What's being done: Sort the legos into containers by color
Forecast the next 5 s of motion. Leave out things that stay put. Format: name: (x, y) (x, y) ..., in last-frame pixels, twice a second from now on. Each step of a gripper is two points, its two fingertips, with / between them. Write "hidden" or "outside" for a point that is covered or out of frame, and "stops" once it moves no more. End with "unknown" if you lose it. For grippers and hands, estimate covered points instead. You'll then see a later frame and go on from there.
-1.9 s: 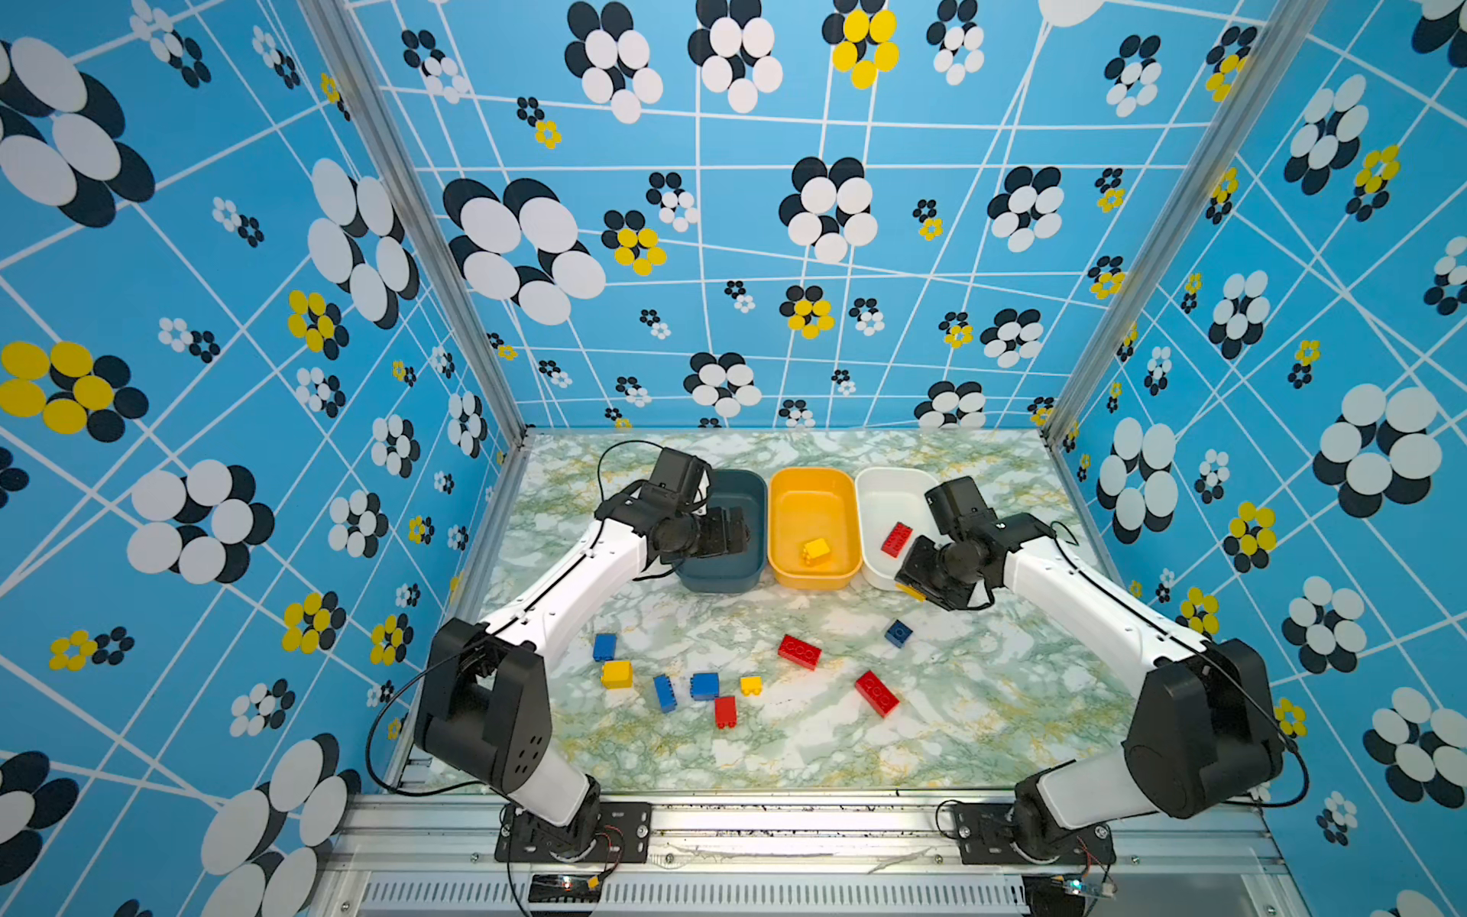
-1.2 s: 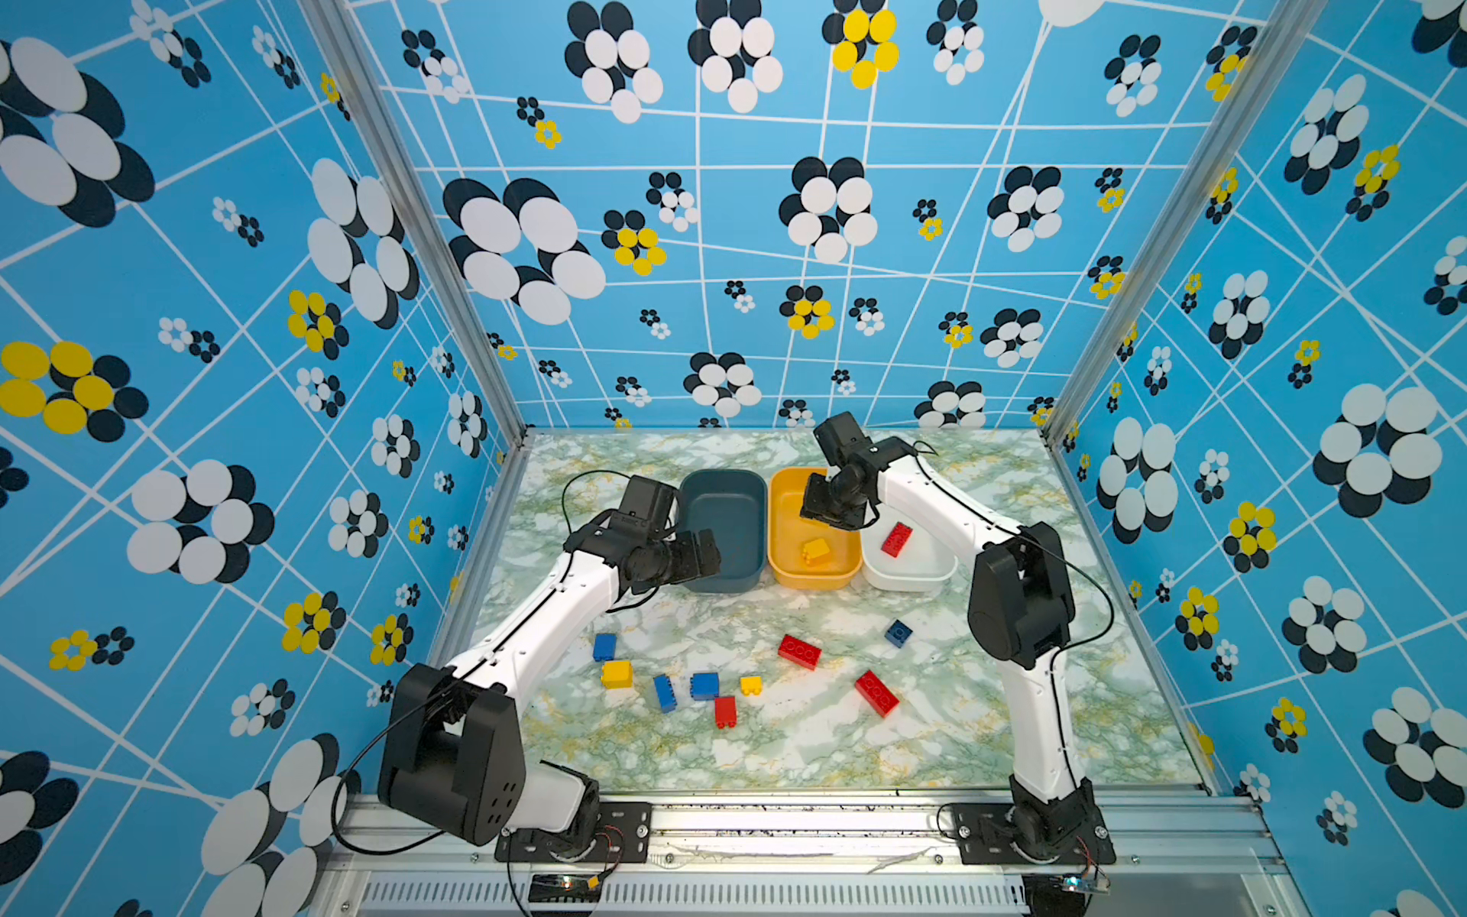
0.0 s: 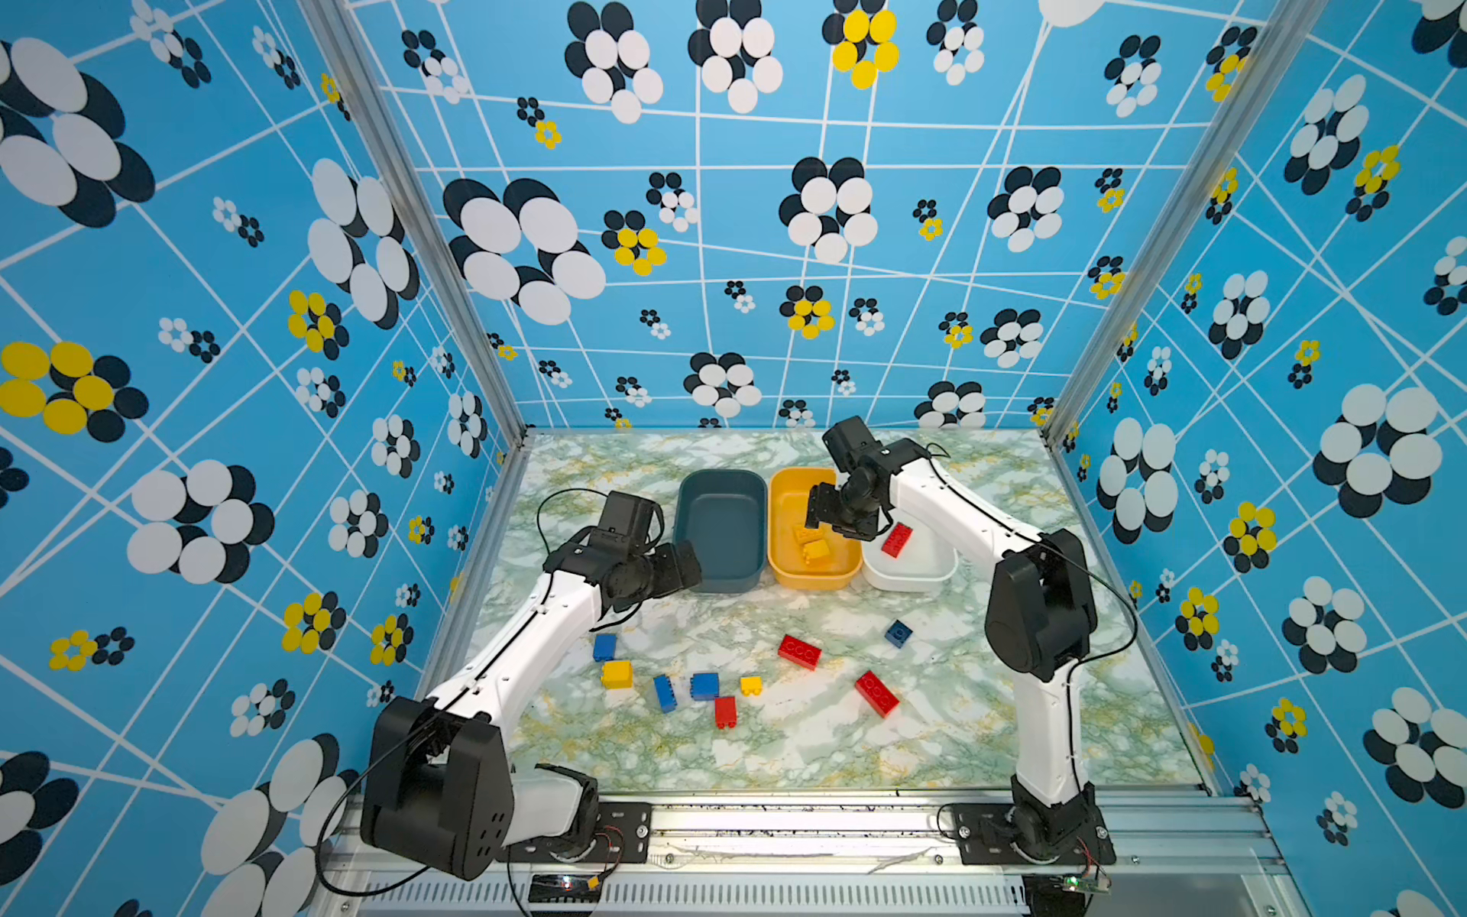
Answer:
dark blue square brick: (899, 633) (899, 633) (899, 633) (899, 633) (899, 633) (896, 633) (889, 635) (855, 597) (795, 557) hidden hidden
robot's left gripper: (647, 588)/(699, 569) (646, 594)/(698, 574) (645, 595)/(698, 575) (643, 595)/(696, 576) (643, 595)/(695, 576) (641, 594)/(693, 575) (640, 591)/(692, 571) (638, 597)/(690, 577) (634, 601)/(687, 581) (620, 611)/(673, 589) (612, 613)/(665, 589)
robot's right gripper: (808, 523)/(843, 533) (837, 571)/(875, 582) (859, 610)/(896, 625) (867, 615)/(904, 635) (877, 622)/(912, 643) (883, 624)/(908, 639) (882, 628)/(898, 637) (851, 594)/(868, 601) (786, 549)/(803, 551) (723, 530)/(740, 530) (719, 543)/(737, 543)

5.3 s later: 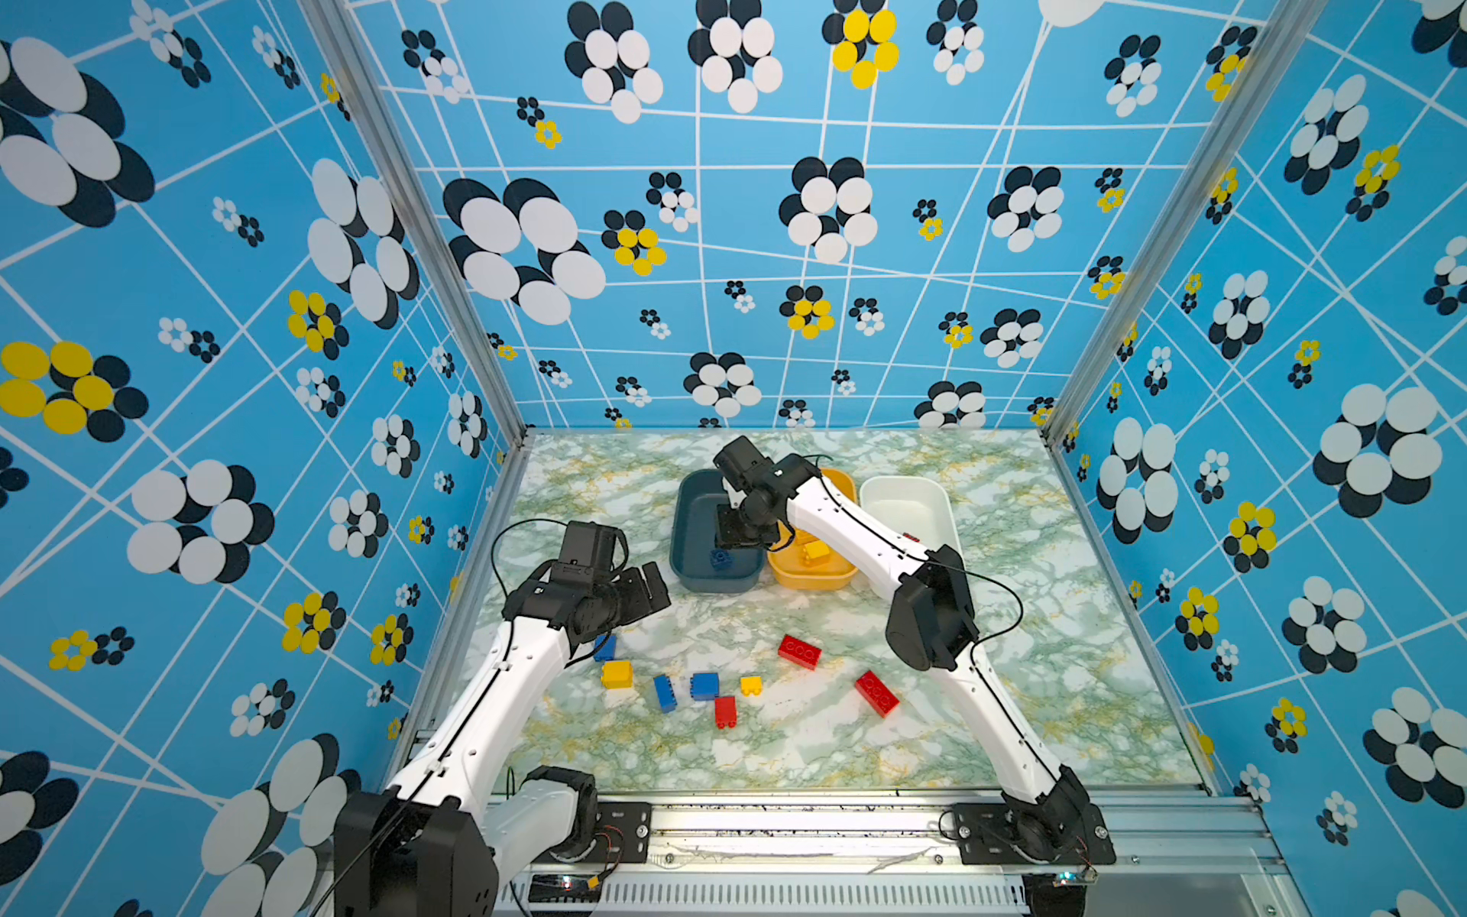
robot's left gripper: (612, 614)/(665, 589) (612, 615)/(666, 591) (606, 632)/(659, 609) (600, 662)/(653, 643) (598, 675)/(646, 660) (601, 684)/(642, 671) (612, 681)/(638, 672) (624, 659)/(649, 652) (656, 591)/(683, 588) (727, 535)/(753, 536) (783, 515)/(807, 517)
robot's right gripper: (717, 544)/(740, 543) (715, 544)/(740, 544) (714, 547)/(747, 544) (727, 549)/(763, 543) (771, 576)/(808, 572) (789, 583)/(826, 583) (788, 583)/(825, 584) (805, 595)/(847, 601) (822, 608)/(865, 616) (835, 610)/(877, 620) (855, 615)/(900, 628)

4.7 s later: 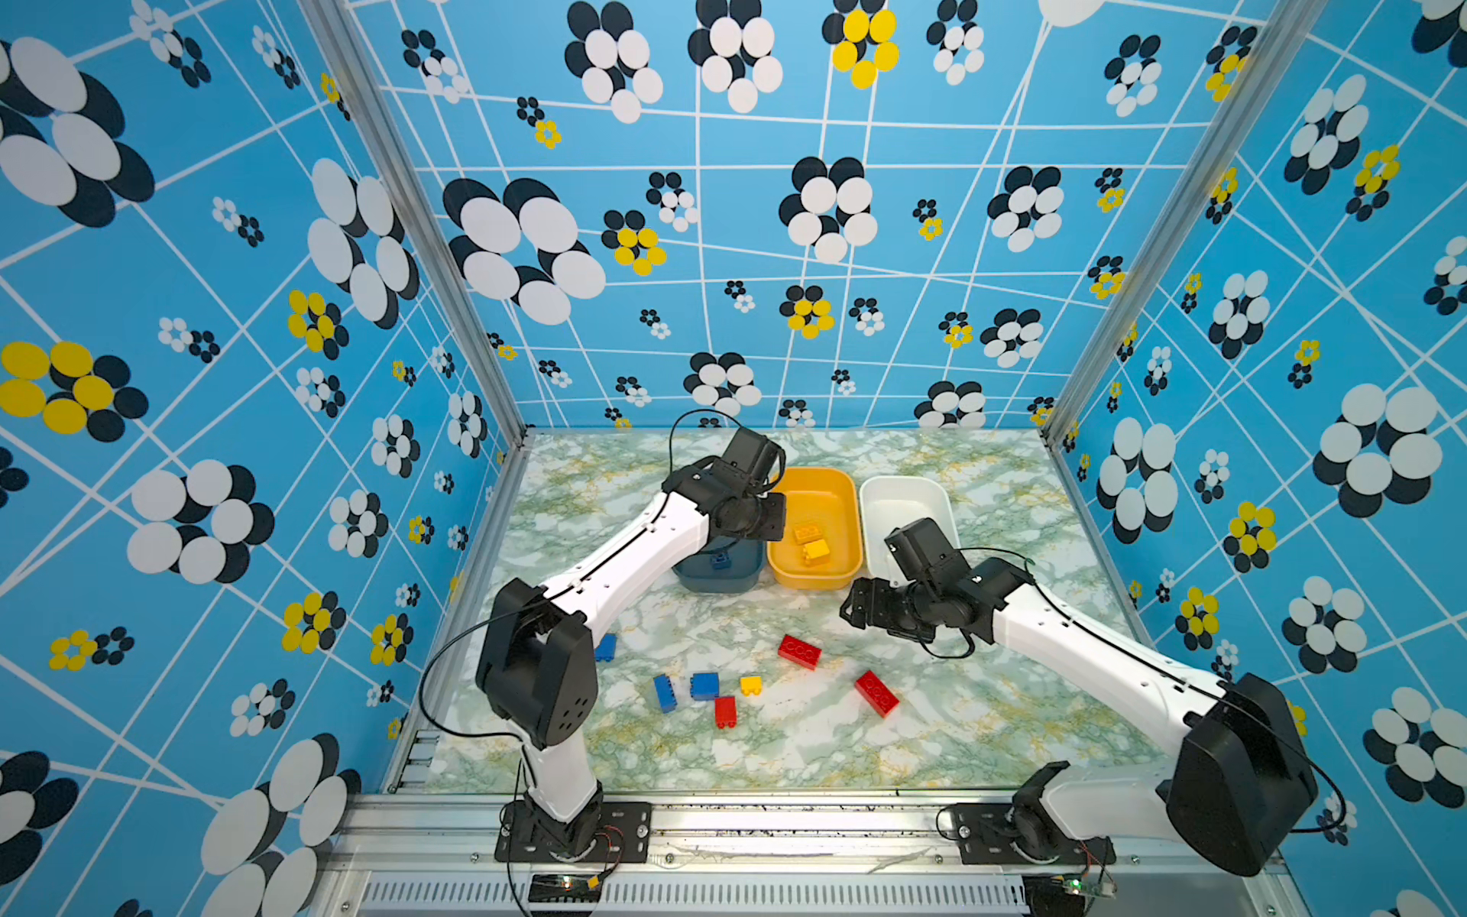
long red brick: (876, 692) (876, 692) (876, 692) (876, 692) (876, 692) (876, 692) (876, 692) (877, 692) (872, 676) (870, 639) (885, 597)
robot's left gripper: (757, 521)/(782, 523) (789, 519)/(812, 520) (787, 522)/(821, 525) (785, 517)/(822, 520) (770, 529)/(812, 530) (761, 525)/(805, 523) (756, 530)/(801, 527) (752, 532)/(797, 527) (751, 531)/(796, 526) (744, 531)/(788, 524) (740, 527)/(785, 520)
robot's right gripper: (842, 612)/(886, 623) (859, 612)/(904, 626) (860, 617)/(906, 630) (866, 640)/(912, 644) (860, 665)/(904, 658) (857, 688)/(899, 674) (859, 703)/(898, 686) (865, 700)/(890, 689) (862, 686)/(879, 680) (859, 637)/(876, 633) (877, 593)/(895, 592)

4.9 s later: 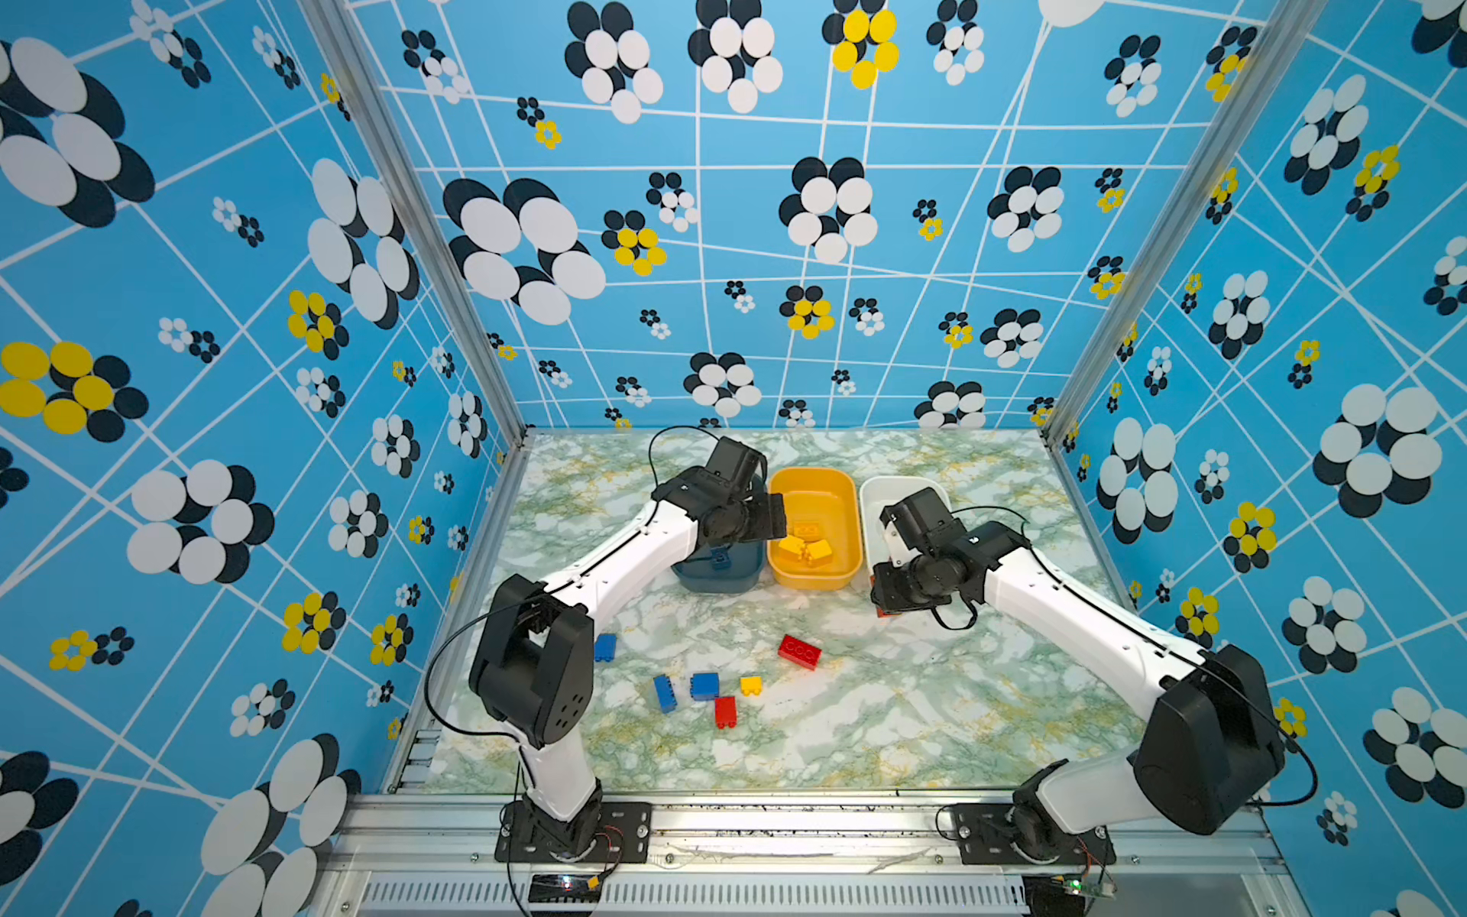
long red brick: (885, 601) (887, 583) (890, 565) (890, 549) stops
robot's left gripper: (741, 528)/(785, 521) (733, 524)/(777, 516) (721, 523)/(765, 513) (702, 531)/(746, 520) (675, 550)/(720, 537) (631, 603)/(679, 583) (594, 632)/(644, 603) (591, 642)/(637, 615) (611, 642)/(649, 623) (616, 655)/(657, 640) (623, 657)/(648, 650)
robot's right gripper: (874, 598)/(891, 596) (877, 569)/(895, 569) (875, 545)/(891, 545) (873, 538)/(901, 541) (872, 536)/(905, 540) (878, 531)/(916, 537) (884, 545)/(924, 552) stops

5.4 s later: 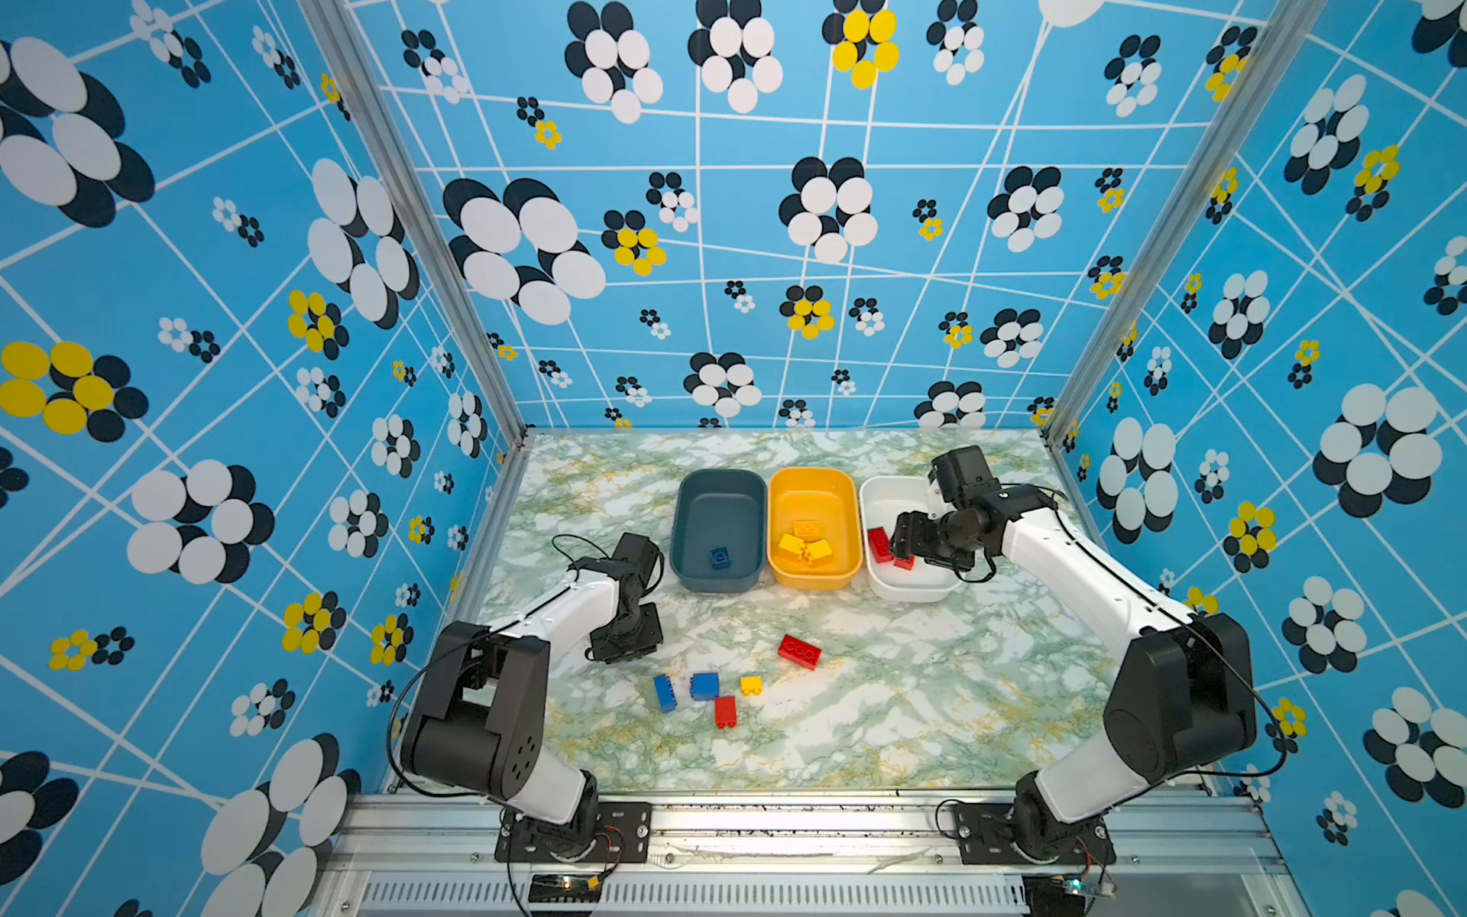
robot's left gripper: (626, 656)/(644, 651) (645, 581)/(664, 576) (698, 535)/(716, 532) (702, 534)/(731, 530) (699, 536)/(733, 532) (678, 569)/(723, 562) (656, 636)/(702, 626) (641, 693)/(686, 679) (647, 705)/(680, 693) (658, 689)/(672, 685) (679, 606)/(693, 602)
robot's right gripper: (891, 547)/(930, 556) (895, 556)/(934, 567) (895, 567)/(941, 581) (897, 569)/(945, 585) (892, 572)/(939, 587) (884, 576)/(931, 589) (874, 570)/(921, 582) stops

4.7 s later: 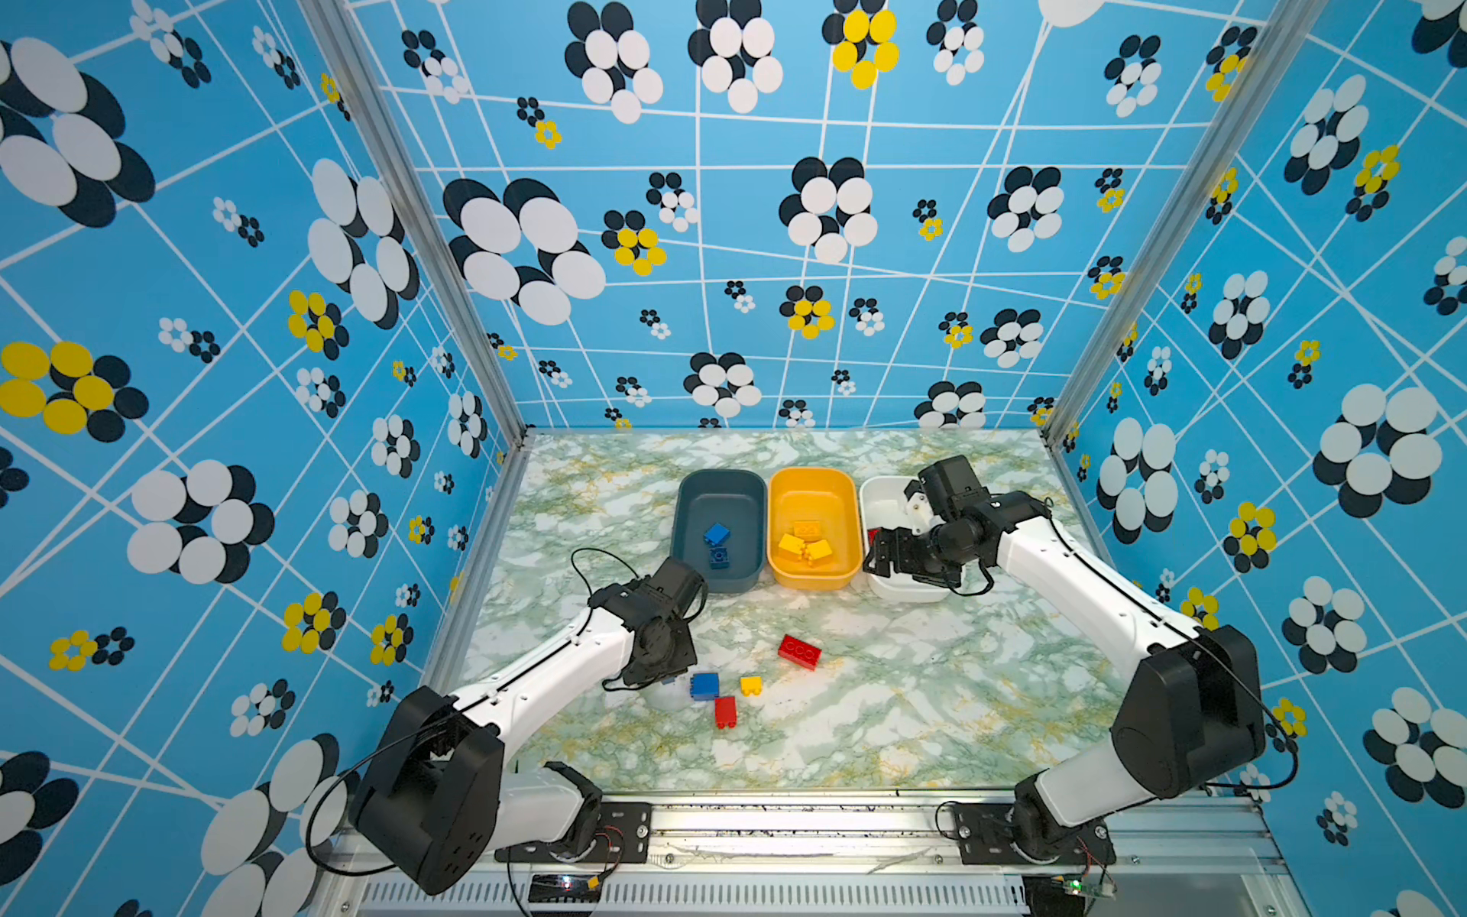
robot's left gripper: (662, 669)/(675, 665) (687, 581)/(701, 578) (695, 548)/(707, 545) (691, 550)/(716, 544) (695, 540)/(724, 533) (687, 561)/(725, 550) (656, 598)/(699, 580) (645, 620)/(688, 598) stops
robot's right gripper: (865, 567)/(912, 576) (866, 567)/(913, 575) (867, 567)/(914, 577) (868, 567)/(914, 577) (851, 590)/(897, 593) (817, 629)/(860, 613) (794, 647)/(829, 619) (788, 656)/(819, 625) (788, 664)/(814, 636) (791, 658)/(805, 643) (797, 642)/(809, 629)

